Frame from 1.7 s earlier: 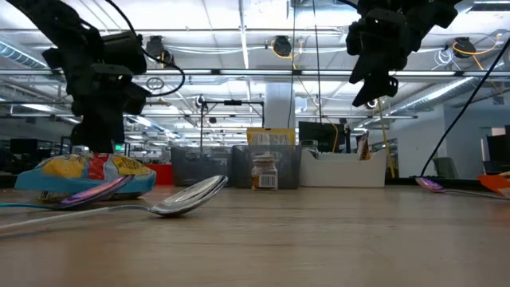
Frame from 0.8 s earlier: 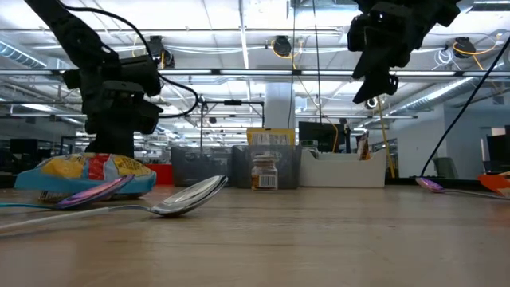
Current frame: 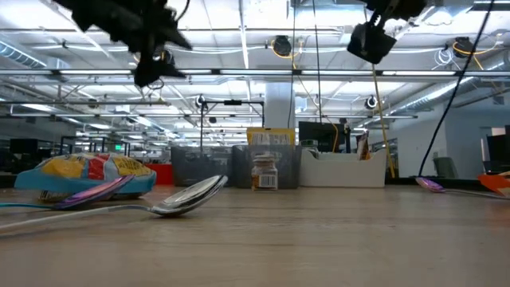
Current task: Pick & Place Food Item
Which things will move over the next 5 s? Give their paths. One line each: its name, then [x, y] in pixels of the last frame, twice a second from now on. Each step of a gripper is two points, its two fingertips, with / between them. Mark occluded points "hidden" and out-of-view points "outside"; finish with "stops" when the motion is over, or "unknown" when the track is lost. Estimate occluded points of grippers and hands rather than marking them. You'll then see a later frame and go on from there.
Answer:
yellow-green ramen packet: hidden hidden hidden hidden hidden hidden hidden hidden [476, 121] [423, 122] [405, 109]
robot's left gripper: [187, 78]/[191, 50] outside outside outside outside outside outside outside outside outside outside
robot's right gripper: outside/[370, 48] outside/[450, 88] outside/[508, 138] outside outside outside outside [507, 129]/[506, 129] [453, 90]/[453, 90] [423, 51]/[423, 51] [410, 50]/[410, 50]

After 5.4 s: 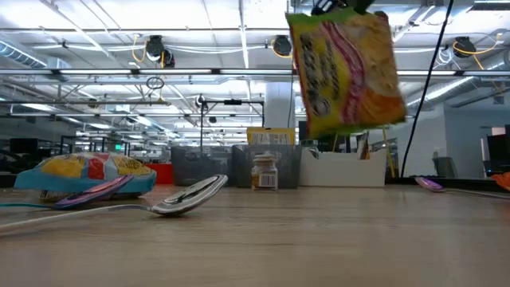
yellow-green ramen packet: [347, 72] [318, 24] [308, 7] [304, 4] [303, 4] [299, 4] [300, 4] [274, 6] [265, 31] [263, 62] [262, 87]
robot's left gripper: outside outside outside outside outside outside outside outside [249, 5]/[249, 5] [263, 38]/[263, 38] [263, 68]/[263, 67]
robot's right gripper: [357, 14]/[357, 14] outside outside outside outside outside outside outside outside outside/[303, 19] [318, 32]/[321, 50]

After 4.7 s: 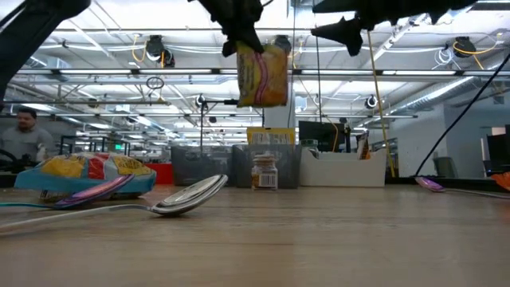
yellow-green ramen packet: [262, 74] [262, 96] [266, 107] [267, 118] [268, 129] [269, 139] [270, 144] [271, 149] stops
robot's left gripper: [263, 50]/[263, 50] [263, 73]/[263, 73] [267, 84]/[267, 84] [272, 95]/[272, 95] [270, 107]/[270, 107] [274, 117]/[274, 117] [274, 125]/[274, 125] [275, 131]/[275, 131] [274, 132]/[274, 132] [273, 133]/[275, 131] [270, 134]/[275, 131]
robot's right gripper: [312, 13]/[311, 34] [320, 39]/[324, 58] [320, 42]/[325, 59] [320, 42]/[326, 59] [320, 43]/[326, 59] [321, 44]/[327, 59] [321, 45]/[327, 60] [321, 45]/[327, 61] [322, 49]/[328, 63] stops

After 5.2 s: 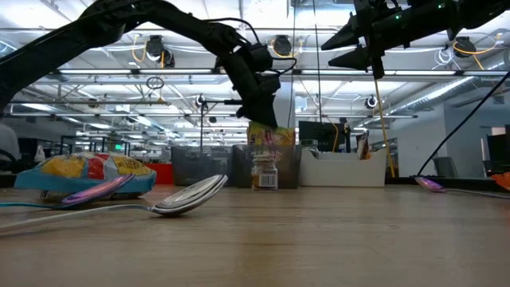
robot's left gripper: [272, 130]/[277, 126] [264, 104]/[268, 99] [247, 35]/[250, 26] [230, 29]/[235, 16] [163, 41]/[169, 24] [93, 77]/[96, 66] [67, 82]/[62, 70] [62, 47]/[54, 24] [31, 59]/[28, 28] [27, 136]/[32, 119] [105, 148]/[114, 131]
robot's right gripper: [322, 49]/[328, 64] [322, 49]/[328, 64] [321, 47]/[326, 63] [322, 46]/[326, 64] [326, 57]/[328, 77] [318, 34]/[319, 56] [269, 13]/[272, 37] outside/[253, 17] outside/[264, 10] outside outside

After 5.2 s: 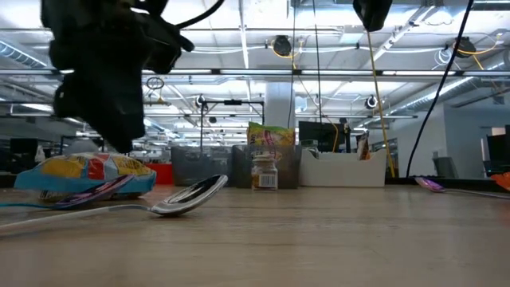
iridescent purple and teal spoon: [62, 199] [62, 199] [62, 199] [62, 199] [62, 199] [62, 199] [58, 199] [82, 184] [111, 167] [140, 149] [193, 108]
robot's left gripper: [126, 149]/[136, 133] [126, 120]/[123, 102] [166, 99]/[150, 85] [156, 142]/[136, 126] [145, 170]/[123, 154] [121, 177]/[97, 159] [114, 172]/[108, 167] [114, 171]/[113, 171] [159, 137]/[158, 137] [194, 97]/[194, 97] [240, 50]/[240, 50]
robot's right gripper: outside outside outside outside/[351, 13] outside/[352, 15] outside/[349, 21] outside/[349, 21] outside/[349, 21] outside/[349, 21] [347, 7]/[351, 34] [326, 36]/[331, 61]

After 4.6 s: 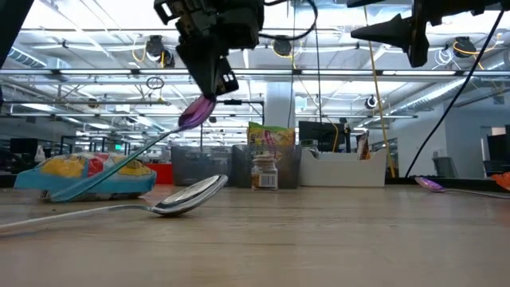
iridescent purple and teal spoon: [143, 147] [200, 102] [257, 58] [277, 46] [286, 42] [292, 39] [289, 34] [286, 34] [295, 40] [299, 41] [299, 37]
robot's left gripper: [198, 92]/[198, 92] [245, 43]/[245, 43] [263, 19]/[263, 19] [273, 12]/[273, 12] [275, 11]/[275, 11] [278, 10]/[278, 10] [286, 5]/[286, 4] [289, 16]/[289, 6] [247, 21]/[249, 6] [269, 44]/[269, 24] [292, 39]/[294, 17]
robot's right gripper: [347, 10]/[351, 36] [321, 35]/[325, 60] [299, 28]/[301, 55] [291, 6]/[292, 35] [285, 15]/[288, 42] [286, 26]/[287, 39] [287, 32]/[287, 32] [289, 29]/[289, 29] [310, 32]/[310, 32] [313, 31]/[313, 31] [313, 25]/[313, 25]

